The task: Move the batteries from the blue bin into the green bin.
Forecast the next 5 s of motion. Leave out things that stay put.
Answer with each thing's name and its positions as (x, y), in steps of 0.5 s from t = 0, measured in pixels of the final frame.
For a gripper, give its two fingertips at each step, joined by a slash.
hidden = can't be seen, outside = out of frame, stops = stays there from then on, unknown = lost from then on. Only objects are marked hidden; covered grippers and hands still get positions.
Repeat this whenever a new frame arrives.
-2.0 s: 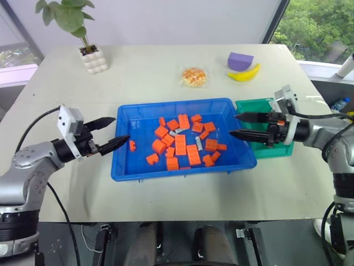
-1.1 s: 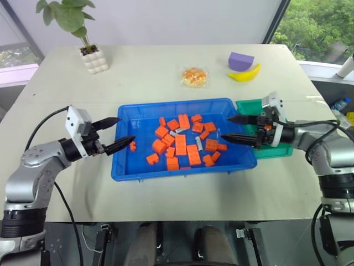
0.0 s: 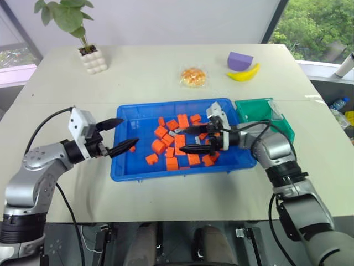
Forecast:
long orange brick: (180, 145) (177, 143) (173, 142) (169, 140) (139, 161) (134, 162) stops
rounded orange brick: (159, 146) (158, 146) (156, 147) (155, 147) (155, 147) (155, 147) (155, 147) (155, 147) (154, 146) (149, 151) (149, 151)
left gripper: (124, 119)/(139, 139) (124, 119)/(140, 138) (123, 119)/(140, 137) (123, 119)/(140, 137) (126, 118)/(143, 137) (118, 128)/(133, 148) (118, 128)/(133, 150) (118, 126)/(134, 148) (117, 122)/(134, 143) stops
right gripper: (182, 130)/(179, 149) (178, 130)/(175, 146) (176, 129)/(172, 142) (173, 127)/(169, 138) (142, 137)/(137, 155) (158, 120)/(154, 141) (172, 130)/(167, 152) (175, 130)/(166, 147) (173, 133)/(166, 144) (171, 137)/(168, 142) (171, 137)/(168, 142)

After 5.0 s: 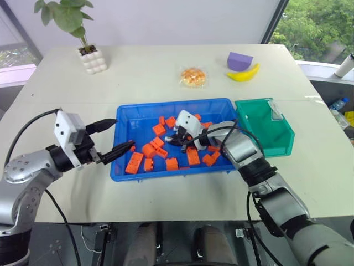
grey battery: (172, 140) (217, 88) (260, 111) (256, 125) (254, 129) hidden hidden (254, 129) hidden hidden hidden
grey battery: (180, 129) (180, 129) (180, 129) (180, 129) (180, 129) (180, 129) (180, 132) (176, 139) (175, 140) stops
long orange brick: hidden (183, 121) (183, 121) (183, 121) (183, 121) (183, 121) (184, 121) (181, 123) (176, 123) (172, 124) (170, 124)
left gripper: (118, 120)/(135, 142) (135, 113)/(147, 137) (145, 111)/(156, 132) (145, 111)/(156, 133) (140, 114)/(151, 135) (132, 117)/(147, 138) (134, 119)/(149, 139) (132, 119)/(148, 138) (131, 120)/(147, 138) stops
right gripper: (171, 137)/(168, 142) (217, 85)/(213, 90) (259, 109)/(255, 113) (267, 97)/(252, 106) (232, 83)/(212, 98) (190, 111)/(174, 119) (188, 119)/(172, 126) (180, 116)/(168, 130) (179, 114)/(167, 130) (178, 112)/(165, 130) (179, 116)/(168, 136)

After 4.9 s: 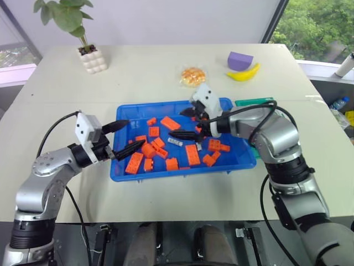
grey battery: hidden hidden (254, 129) (254, 129) (254, 129) (254, 129) (265, 128) stops
grey battery: (175, 142) (175, 142) (174, 143) (173, 136) (226, 95) (261, 120) hidden hidden hidden hidden hidden
left gripper: (129, 121)/(145, 140) (130, 123)/(145, 144) (130, 122)/(145, 145) (128, 125)/(142, 149) (144, 112)/(154, 137) (155, 113)/(164, 136) (157, 114)/(164, 136) (154, 109)/(163, 133) (152, 105)/(162, 129) (150, 106)/(162, 130) (149, 107)/(163, 129)
right gripper: (179, 114)/(168, 133) (180, 128)/(170, 148) (175, 140)/(171, 148) (174, 132)/(171, 138) (227, 93)/(223, 99) (263, 119)/(258, 123) (269, 109)/(253, 120) (243, 121)/(227, 131) (217, 132)/(201, 142) (208, 137)/(192, 146) (204, 137)/(190, 146)

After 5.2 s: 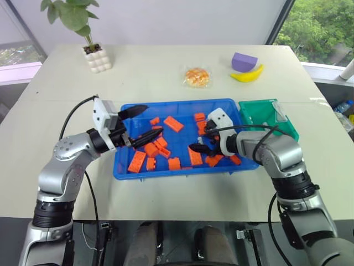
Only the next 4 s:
grey battery: (201, 144) (205, 145) (210, 147) (211, 148) (210, 148) (210, 147) (216, 142) (246, 125) (259, 128)
long orange brick: (195, 155) (195, 150) (192, 145) (191, 144) stops
left gripper: (148, 106)/(164, 129) (148, 107)/(163, 129) (147, 107)/(163, 129) (146, 107)/(162, 129) (146, 112)/(160, 135) (148, 128)/(157, 154) (150, 126)/(159, 151) (161, 111)/(168, 136) (168, 103)/(173, 127)
right gripper: (203, 136)/(189, 146) (207, 132)/(197, 142) (213, 126)/(203, 139) (212, 132)/(203, 147) (211, 144)/(205, 158) (210, 143)/(205, 154) (215, 139)/(212, 143) (246, 122)/(242, 127) (268, 112)/(259, 122)

